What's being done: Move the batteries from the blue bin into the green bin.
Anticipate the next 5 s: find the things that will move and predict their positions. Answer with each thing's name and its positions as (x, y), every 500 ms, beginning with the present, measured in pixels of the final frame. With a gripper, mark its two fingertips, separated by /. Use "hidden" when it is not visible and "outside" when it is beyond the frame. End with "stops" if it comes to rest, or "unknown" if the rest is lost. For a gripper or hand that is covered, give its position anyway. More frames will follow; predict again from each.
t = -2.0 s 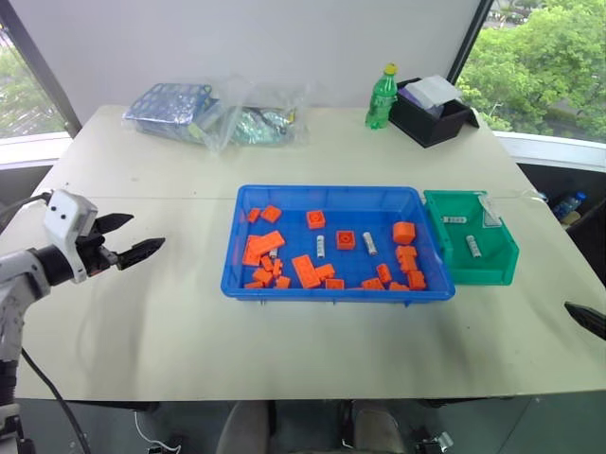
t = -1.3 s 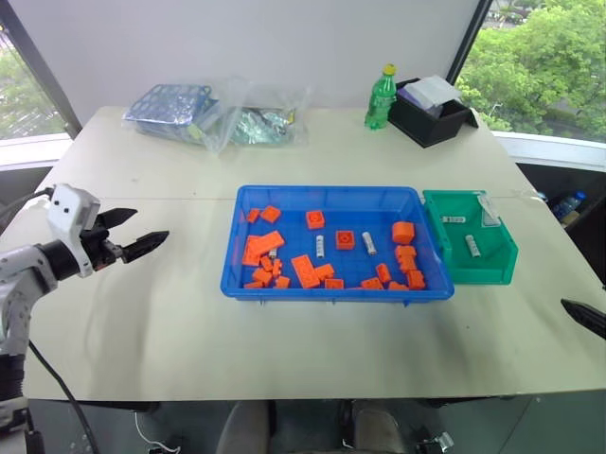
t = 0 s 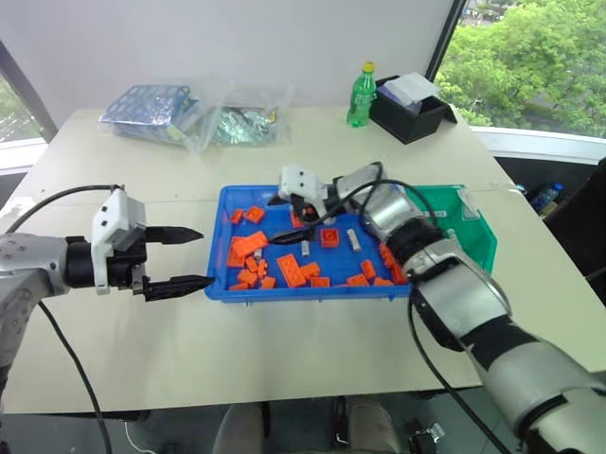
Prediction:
white battery: (259, 251) (259, 251) (259, 251) (259, 253) (256, 250) (258, 249) (258, 248) (256, 242) (250, 227) hidden (278, 233)
long orange brick: (250, 244) (251, 244) (248, 245) (247, 241) (274, 226) (274, 228) (272, 228) (268, 228) (267, 226) stops
long orange brick: (237, 252) (237, 252) (235, 252) (235, 253) (233, 253) (237, 252) (237, 252) (237, 250) (240, 247) (246, 266) (246, 266)
left gripper: (205, 236)/(216, 279) (187, 238)/(202, 278) (184, 222)/(203, 261) (183, 210)/(204, 249) (197, 208)/(216, 246) (198, 208)/(217, 245) (197, 207)/(216, 244) stops
right gripper: (268, 241)/(267, 202) (243, 253)/(252, 223) (249, 256)/(256, 232) (252, 250)/(258, 234) (275, 242)/(284, 215) (269, 234)/(288, 204) (260, 259)/(275, 227) (250, 256)/(257, 228) (258, 251)/(259, 233) (271, 252)/(272, 230) (273, 244)/(279, 218)

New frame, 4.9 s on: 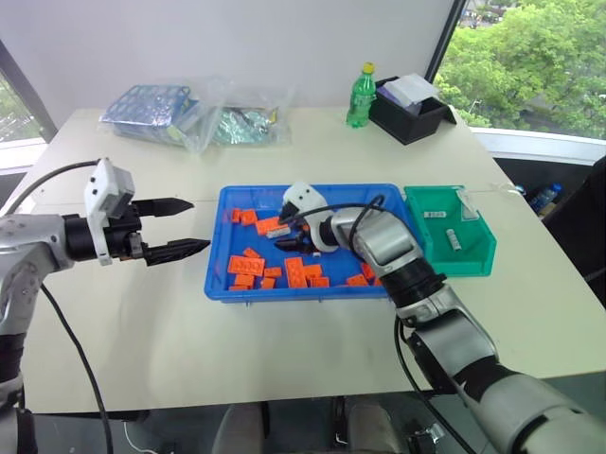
white battery: (278, 233) (277, 233) (276, 233) (274, 234) (354, 201) (434, 218) hidden hidden hidden hidden hidden
white battery: (315, 247) (315, 247) (315, 247) hidden (322, 246) (321, 245) (318, 246) (322, 244) (316, 245) (317, 247) (399, 250)
long orange brick: (272, 224) (269, 224) (267, 224) (256, 221) (252, 218) stops
left gripper: (195, 205)/(212, 242) (197, 205)/(214, 243) (200, 205)/(217, 244) (203, 205)/(219, 244) (219, 210)/(233, 247) (237, 208)/(249, 246) (245, 209)/(255, 249) (249, 211)/(258, 253) (250, 214)/(259, 254) (250, 211)/(260, 252) (250, 204)/(262, 242)
right gripper: (274, 244)/(279, 218) (272, 242)/(278, 220) (270, 241)/(277, 223) (274, 241)/(279, 229) (354, 211)/(360, 204) (437, 215)/(444, 209) (389, 213)/(409, 206) (314, 250)/(328, 245) (301, 245)/(317, 241) (313, 250)/(322, 244) (398, 235)/(407, 230)

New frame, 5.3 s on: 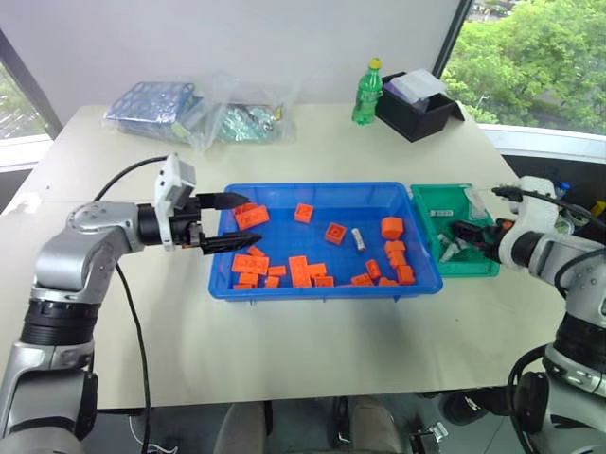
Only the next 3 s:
white battery: (358, 239) (359, 240) (361, 241) (371, 233) (430, 204) (449, 224) (465, 240)
left gripper: (250, 200)/(263, 236) (249, 207)/(262, 243) (250, 209)/(264, 244) (250, 208)/(265, 244) (249, 206)/(262, 243) (232, 203)/(244, 240) (205, 200)/(218, 237)
right gripper: (449, 226)/(457, 222) (388, 218)/(420, 211) (350, 245)/(375, 238) (358, 237)/(375, 232) (431, 206)/(441, 199) (466, 235)/(485, 217) (508, 266)/(533, 237)

